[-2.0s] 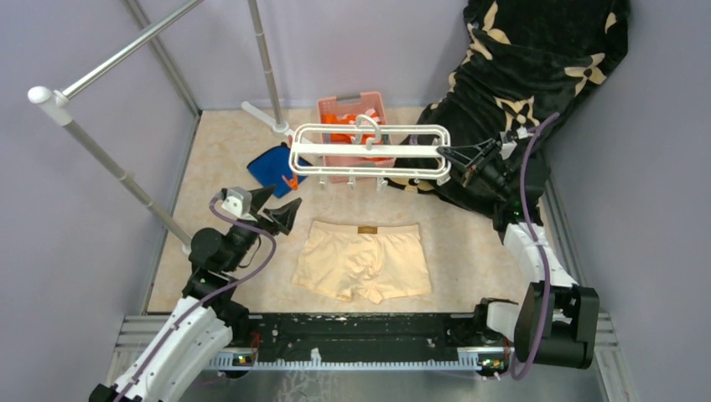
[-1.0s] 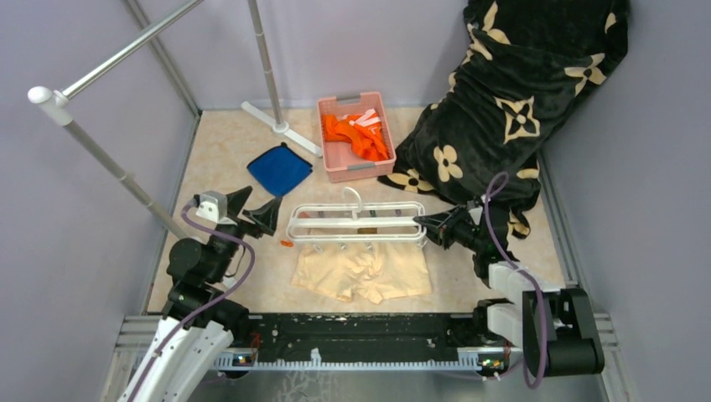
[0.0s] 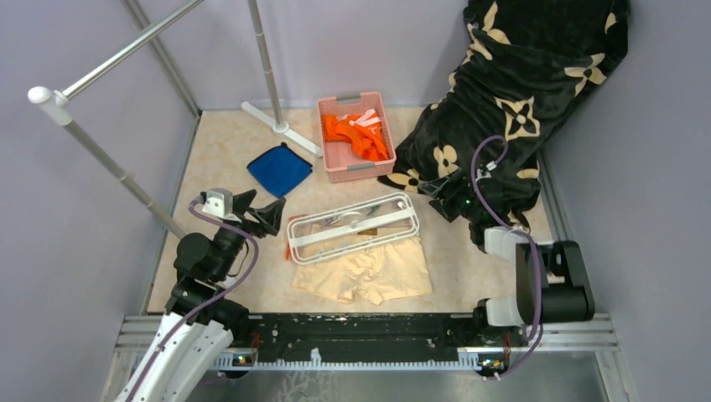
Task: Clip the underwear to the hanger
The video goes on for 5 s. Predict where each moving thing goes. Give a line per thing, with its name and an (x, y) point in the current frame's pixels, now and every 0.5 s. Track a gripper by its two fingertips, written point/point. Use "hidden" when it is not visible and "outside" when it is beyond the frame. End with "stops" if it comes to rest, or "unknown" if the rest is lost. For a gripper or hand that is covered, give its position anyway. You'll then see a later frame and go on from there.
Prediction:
white clip hanger: (353, 228) (353, 227) (353, 227) (353, 227) (354, 226) (361, 217) (384, 196) (400, 185) (406, 192) (402, 197) (399, 205)
robot's left gripper: (256, 190)/(283, 197) (260, 193)/(287, 199) (262, 194)/(288, 201) (264, 195)/(288, 202) (265, 197)/(288, 203) (262, 195)/(284, 204) (247, 187)/(274, 201) (289, 203)/(309, 230) (304, 210)/(316, 247) (302, 217)/(312, 254) (306, 225)/(312, 259)
robot's right gripper: (420, 186)/(430, 201) (421, 183)/(440, 183) (378, 221)/(389, 203) (360, 223)/(365, 206) (353, 216)/(353, 214) (352, 202)/(353, 200) (381, 167)/(382, 166) (403, 164)/(404, 163) (407, 177)/(408, 175) (405, 186)/(406, 184) (405, 195)/(406, 193)

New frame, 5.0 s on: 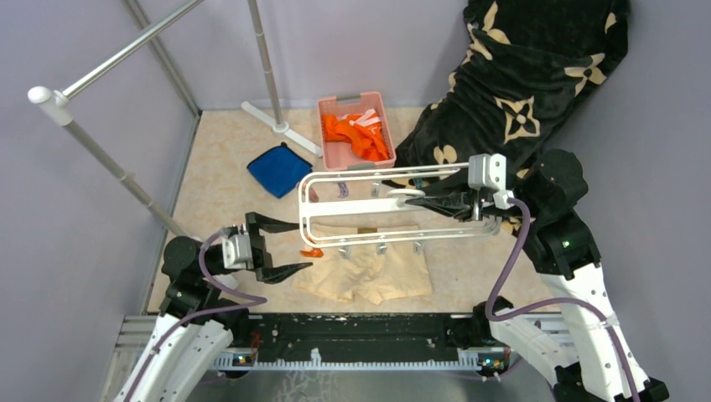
white clip hanger: (399, 205) (397, 207) (392, 203) (390, 203) (388, 203) (386, 199) (393, 182) (397, 183) (399, 186) (401, 204) (396, 205)
robot's left gripper: (306, 226)/(312, 260) (310, 235)/(310, 268) (310, 236)/(309, 267) (309, 238)/(307, 266) (310, 241)/(308, 260) (312, 238)/(312, 249) (308, 208)/(312, 219) (302, 196)/(314, 219) (283, 199)/(300, 223) (261, 190)/(283, 202) (293, 201)/(308, 225)
robot's right gripper: (405, 196)/(406, 193) (403, 197)/(403, 195) (399, 190)/(399, 188) (398, 190)/(398, 187) (398, 189)/(398, 187) (397, 184)/(397, 181) (399, 165)/(400, 163) (397, 162)/(398, 161) (400, 172)/(401, 170) (403, 195)/(403, 192) (400, 197)/(401, 194)

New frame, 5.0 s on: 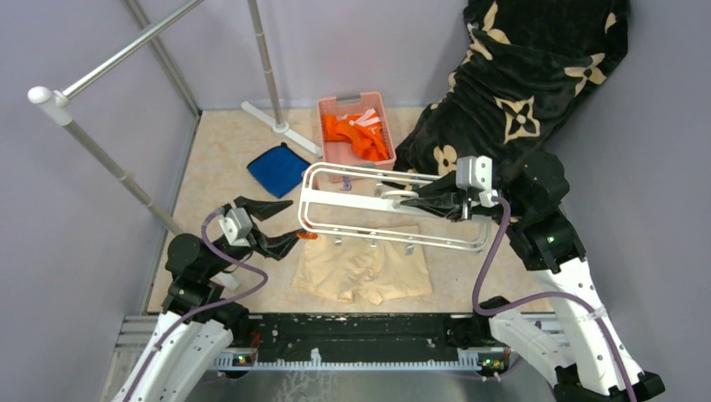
white clip hanger: (396, 205) (393, 207) (397, 211) (397, 214) (393, 213) (390, 211) (385, 204) (381, 203) (366, 201) (359, 199) (359, 199)
robot's left gripper: (293, 202)/(308, 226) (296, 207)/(310, 238) (292, 212)/(306, 240) (308, 227)/(314, 257) (310, 230)/(313, 263) (310, 226)/(313, 256) (304, 209)/(317, 239) (261, 198)/(288, 213) (266, 198)/(293, 212) stops
robot's right gripper: (400, 197)/(401, 194) (398, 195)/(398, 193) (401, 200)/(401, 198) (400, 203)/(400, 201) (398, 200)/(398, 198) (396, 199)/(396, 197) (390, 191)/(390, 189) (380, 186)/(380, 184) (365, 195)/(365, 192) (375, 184)/(381, 173) (384, 195)/(394, 188)

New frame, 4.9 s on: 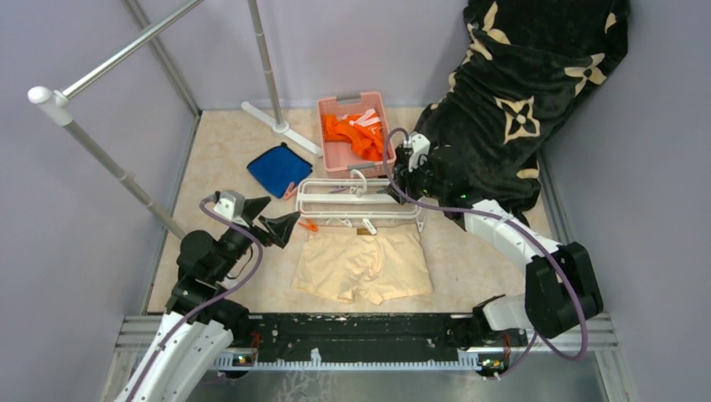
white clip hanger: (359, 199) (359, 199) (359, 199) (359, 199) (361, 200) (376, 193) (373, 200) (378, 205) stops
robot's left gripper: (271, 198)/(298, 211) (270, 197)/(296, 210) (270, 197)/(296, 210) (272, 197)/(298, 210) (271, 198)/(297, 210) (271, 198)/(298, 214) (287, 213)/(308, 222) (275, 200)/(299, 207) stops
robot's right gripper: (385, 189)/(395, 182) (376, 204)/(387, 198) (412, 198)/(427, 197) (415, 206)/(429, 206) (419, 205)/(422, 205) (434, 187)/(438, 188) (431, 185)/(438, 187) (414, 172)/(431, 164) (361, 236)/(359, 218) stops

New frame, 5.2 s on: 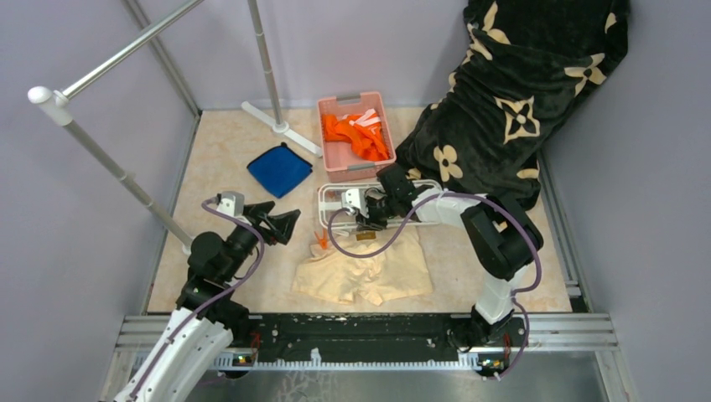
robot's left gripper: (274, 202)/(298, 209) (279, 195)/(305, 209) (305, 206)/(320, 237) (328, 206)/(332, 238) (341, 209)/(341, 240) (343, 209)/(342, 238) (339, 203)/(342, 234) (350, 211)/(349, 242) (356, 218)/(354, 244) (357, 219)/(355, 241) (356, 225)/(356, 234)
robot's right gripper: (356, 229)/(356, 224) (356, 215)/(356, 210) (370, 218)/(369, 213) (377, 226)/(376, 220) stops

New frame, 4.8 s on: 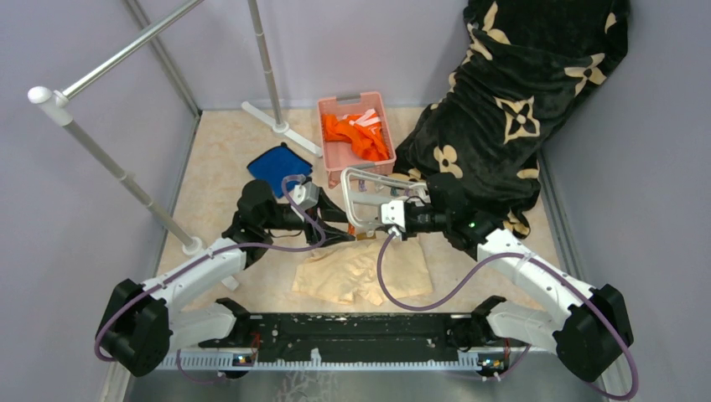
white clip hanger: (391, 202) (388, 201) (381, 195) (375, 184) (371, 178) (368, 175) stops
robot's left gripper: (356, 222)/(355, 237) (355, 227)/(355, 227) (346, 216)/(346, 216) (329, 202)/(330, 202) (324, 203)/(324, 203) (315, 197)/(315, 197) (312, 194)/(312, 194) stops
robot's right gripper: (375, 225)/(375, 220) (375, 226)/(375, 220) (370, 216)/(369, 211) (357, 203)/(356, 196) (352, 196)/(352, 175) (356, 240)/(355, 221) (339, 238)/(340, 222) (336, 240)/(339, 223) (336, 245)/(337, 226) (334, 242)/(335, 228) (331, 242)/(333, 222)

